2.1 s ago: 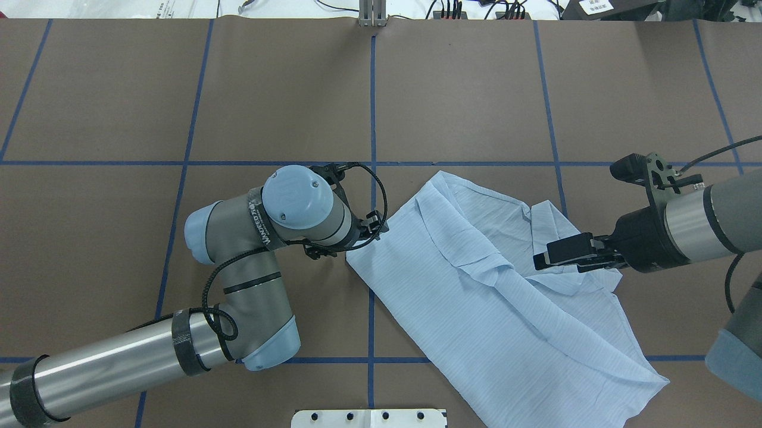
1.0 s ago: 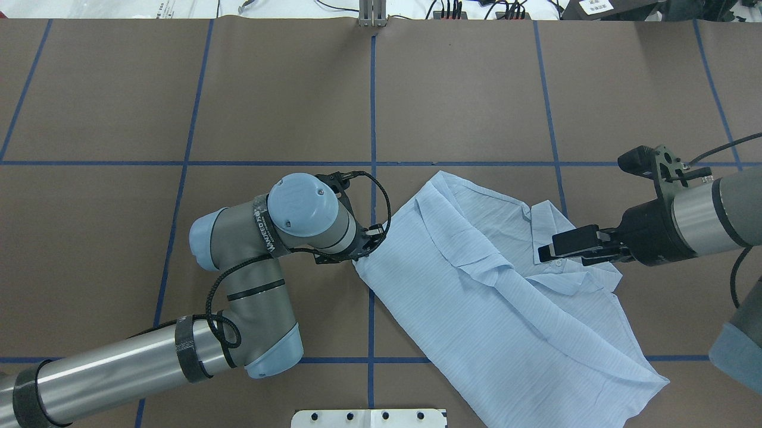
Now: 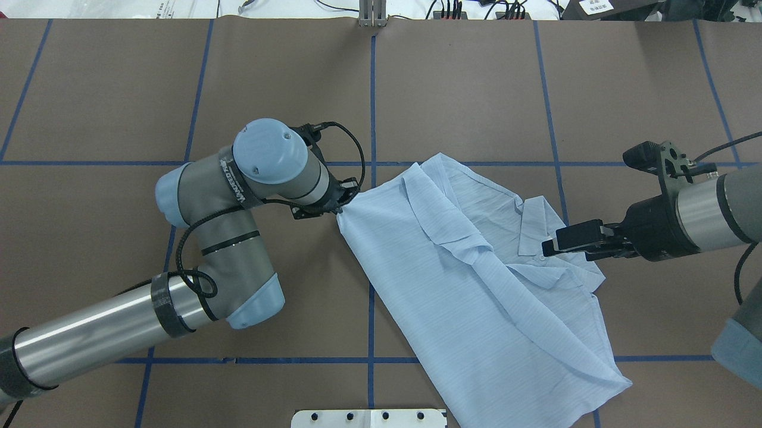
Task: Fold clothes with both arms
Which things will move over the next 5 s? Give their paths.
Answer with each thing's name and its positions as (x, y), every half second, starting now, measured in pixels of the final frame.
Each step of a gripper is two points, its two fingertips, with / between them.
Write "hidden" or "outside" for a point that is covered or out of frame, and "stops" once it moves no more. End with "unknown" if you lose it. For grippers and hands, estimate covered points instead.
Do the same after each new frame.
light blue shirt: (485, 291) (429, 258) (404, 229) (399, 219) stops
robot's left gripper: (339, 211)/(339, 211) (311, 137)/(311, 137) (318, 89)/(318, 89) (320, 79)/(323, 78) (280, 67)/(317, 59) (231, 97)/(272, 88) (218, 127)/(263, 118) (225, 141)/(269, 133) (230, 150)/(275, 141) (234, 154)/(279, 146) (242, 160)/(287, 151)
robot's right gripper: (543, 250)/(583, 254) (535, 240)/(574, 245) (532, 238)/(571, 243) (528, 235)/(567, 240) (507, 234)/(547, 238) (436, 239)/(483, 238) (399, 255)/(444, 247) (407, 266)/(450, 256) (415, 275)/(456, 264) (420, 269)/(462, 257) (441, 258)/(483, 246)

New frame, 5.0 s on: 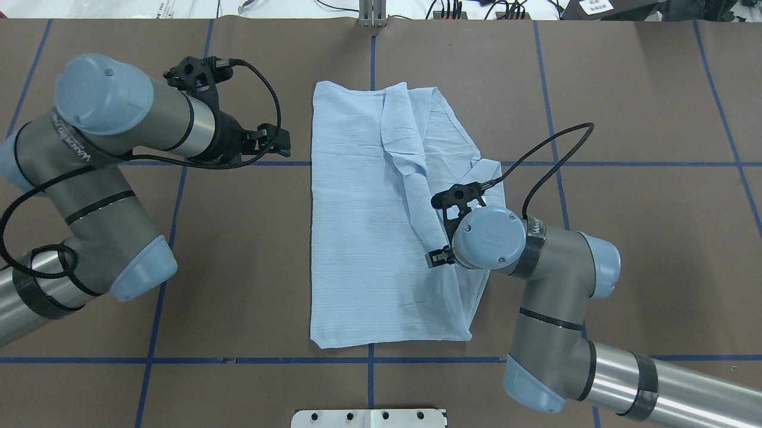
robot's left gripper: (243, 161)/(287, 152) (253, 167)/(298, 158) (253, 168)/(297, 159) (252, 169)/(296, 159) (251, 170)/(295, 161) (250, 171)/(294, 162) (254, 169)/(298, 160) (255, 171)/(300, 161) (282, 225)/(326, 209) (308, 310)/(351, 289) (306, 334)/(348, 314)
robot's right gripper: (444, 257)/(485, 245) (503, 238)/(545, 222) (473, 206)/(516, 190) (433, 186)/(474, 171) (434, 185)/(472, 168) (446, 181)/(483, 163) (493, 152)/(531, 135) (505, 141)/(545, 127) (515, 176)/(557, 169) (497, 220)/(542, 219) (490, 231)/(536, 232)

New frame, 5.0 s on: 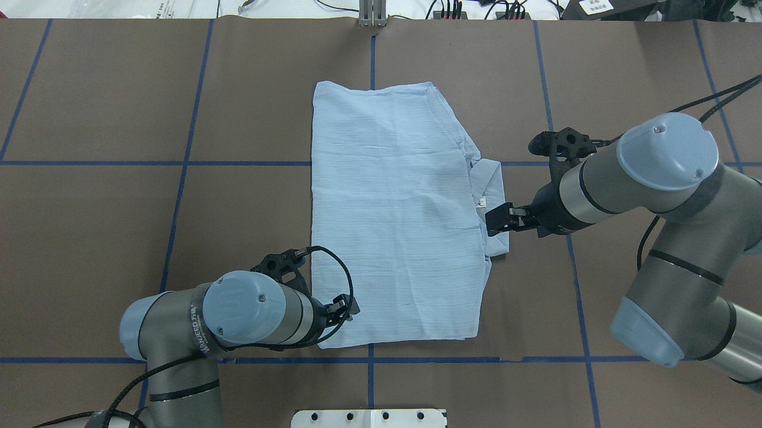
robot's left gripper: (306, 335)/(348, 315) (309, 344)/(348, 326) (309, 343)/(346, 326) (309, 339)/(343, 323) (319, 336)/(338, 327) (330, 330)/(333, 329) (335, 325)/(335, 324) stops
robot's right gripper: (490, 231)/(536, 232) (490, 231)/(535, 232) (489, 231)/(535, 232) (488, 231)/(534, 232) (490, 231)/(535, 232) (490, 231)/(536, 232) (474, 243)/(520, 251) (447, 282)/(492, 302) (433, 314)/(477, 338) (437, 318)/(480, 341) (439, 318)/(481, 341)

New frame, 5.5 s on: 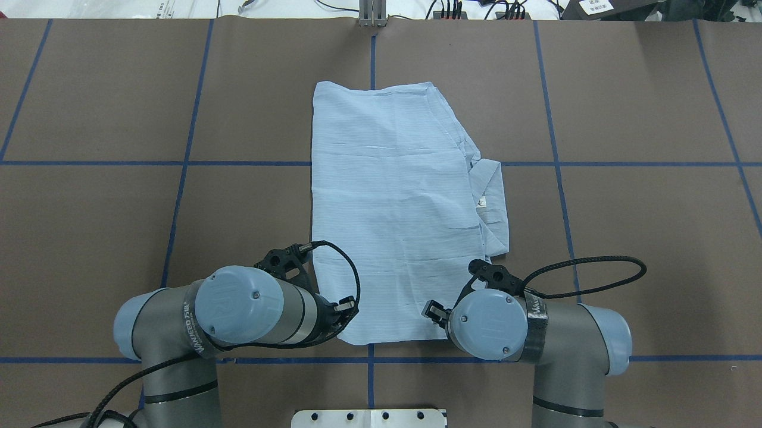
light blue shirt: (399, 219) (399, 219) (399, 219) (399, 219) (399, 221) (397, 248) (395, 279) (400, 260) (401, 241) (401, 232) (400, 224)
robot's left gripper: (339, 324)/(339, 324) (338, 323)/(339, 323) (338, 322)/(338, 322) (338, 321)/(339, 321) (331, 327)/(331, 327) (315, 357)/(316, 356) (305, 384)/(305, 384) (316, 322)/(317, 322) (321, 234)/(321, 234) (326, 191)/(327, 191) (328, 162)/(328, 162)
robot's right gripper: (440, 318)/(482, 341) (437, 318)/(476, 340) (450, 325)/(456, 329) (443, 319)/(444, 319) (441, 325)/(441, 326) (439, 371)/(440, 371) (444, 385)/(445, 385) (455, 300)/(456, 301) (456, 223)/(456, 223) (446, 179)/(446, 179) (440, 154)/(441, 154)

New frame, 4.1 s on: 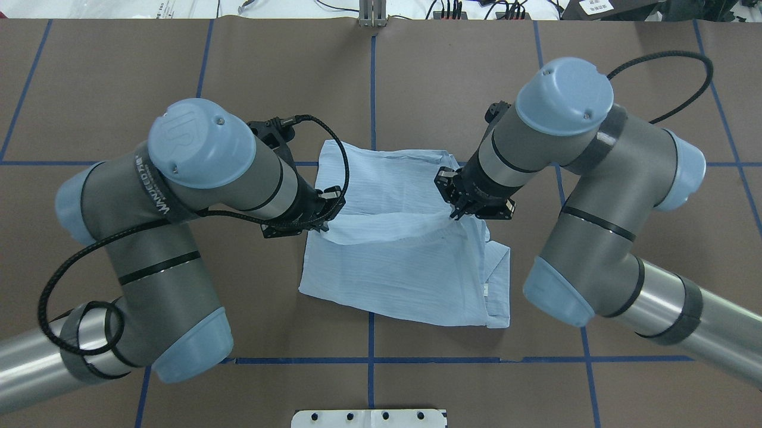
light blue shirt: (401, 239) (401, 231) (400, 223) (399, 217) stops
robot's left gripper: (322, 229)/(323, 228) (325, 188)/(326, 187) (328, 160)/(328, 160) (326, 142)/(327, 141) (328, 138)/(329, 137) (314, 140)/(343, 125) (282, 120)/(321, 102) (232, 105)/(273, 92) (221, 104)/(262, 91) stops
robot's right gripper: (455, 217)/(456, 217) (444, 175)/(444, 175) (440, 152)/(440, 153) (436, 147)/(437, 147) (438, 148)/(440, 149) (432, 138)/(460, 152) (411, 139)/(451, 156) (382, 171)/(424, 177) (368, 179)/(410, 180) (369, 167)/(410, 167) (378, 125)/(418, 126)

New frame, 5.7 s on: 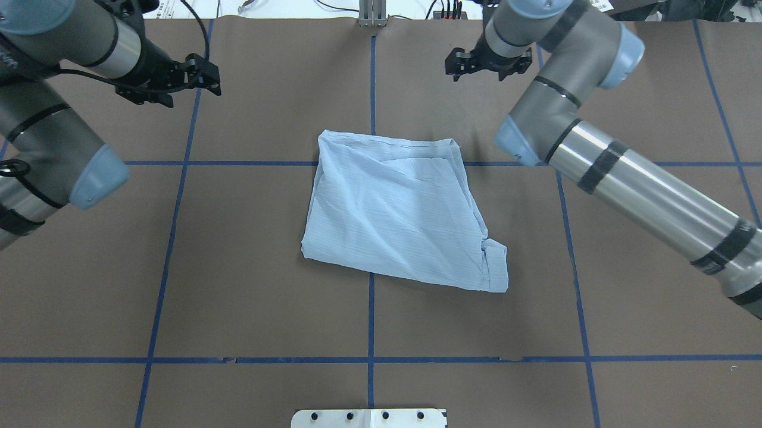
robot's left gripper: (172, 102)/(216, 91) (35, 86)/(84, 91) outside outside outside outside outside outside outside outside outside
robot's right gripper: (458, 78)/(499, 77) (579, 80)/(622, 73) (716, 112)/(759, 102) outside outside outside outside outside stops

